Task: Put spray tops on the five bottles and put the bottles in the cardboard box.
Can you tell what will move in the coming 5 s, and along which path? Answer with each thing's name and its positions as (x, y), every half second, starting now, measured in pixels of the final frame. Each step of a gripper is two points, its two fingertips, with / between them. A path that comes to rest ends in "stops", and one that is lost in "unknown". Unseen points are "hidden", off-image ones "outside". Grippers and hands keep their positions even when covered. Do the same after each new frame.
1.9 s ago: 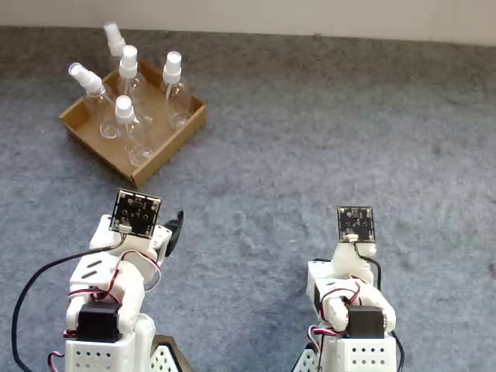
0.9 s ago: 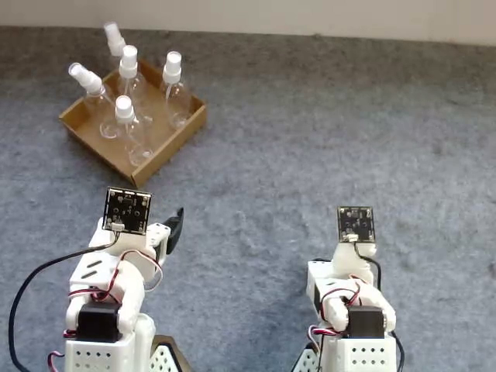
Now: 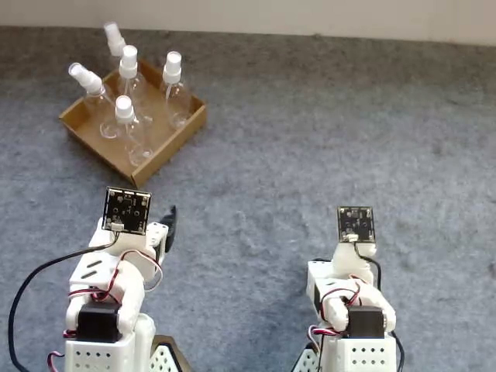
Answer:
left gripper: (130, 205)/(174, 205) (126, 205)/(139, 197) (129, 207)/(133, 205) (125, 209)/(130, 208) (123, 210)/(128, 209) (123, 210)/(128, 209) (123, 210)/(128, 209) (123, 210)/(128, 209) (125, 218)/(130, 218) (129, 239)/(134, 239) (135, 250)/(139, 250)

